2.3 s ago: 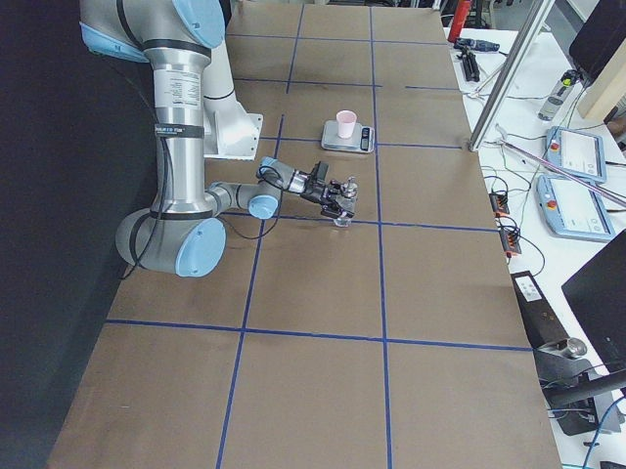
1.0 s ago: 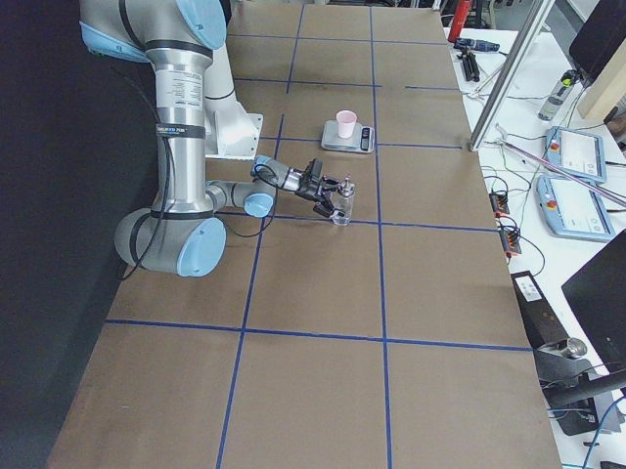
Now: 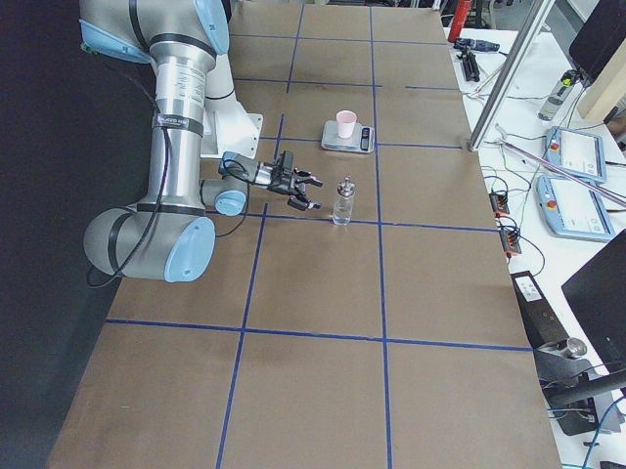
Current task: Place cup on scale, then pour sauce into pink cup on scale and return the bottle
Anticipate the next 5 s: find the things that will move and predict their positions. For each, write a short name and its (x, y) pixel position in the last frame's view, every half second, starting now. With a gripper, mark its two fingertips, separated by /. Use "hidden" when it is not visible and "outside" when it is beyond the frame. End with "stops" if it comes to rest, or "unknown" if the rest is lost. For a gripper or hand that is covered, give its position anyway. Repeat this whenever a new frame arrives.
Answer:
robot's left gripper: outside outside outside outside outside outside outside outside outside/(355, 0) outside/(350, 0) outside/(347, 1)
robot's right gripper: (322, 186)/(321, 206) (321, 171)/(320, 192) (328, 163)/(327, 183) (344, 165)/(343, 185) (350, 180)/(351, 203) (344, 226)/(352, 252) (332, 250)/(343, 280) (312, 269)/(319, 302) (305, 282)/(307, 316) (304, 286)/(305, 321) (311, 302)/(311, 336)

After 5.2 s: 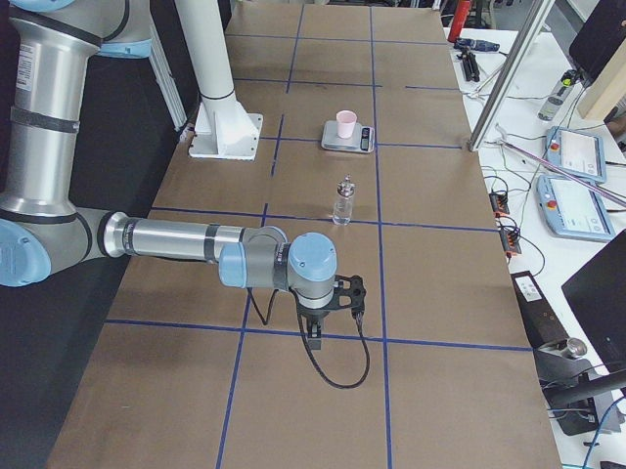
robot's left gripper: outside/(347, 1) outside/(347, 0) outside/(347, 0) outside outside outside stops
robot's right gripper: (315, 306)/(315, 341) (322, 305)/(321, 340) (329, 302)/(327, 337) (338, 300)/(337, 334) (343, 298)/(341, 332) stops

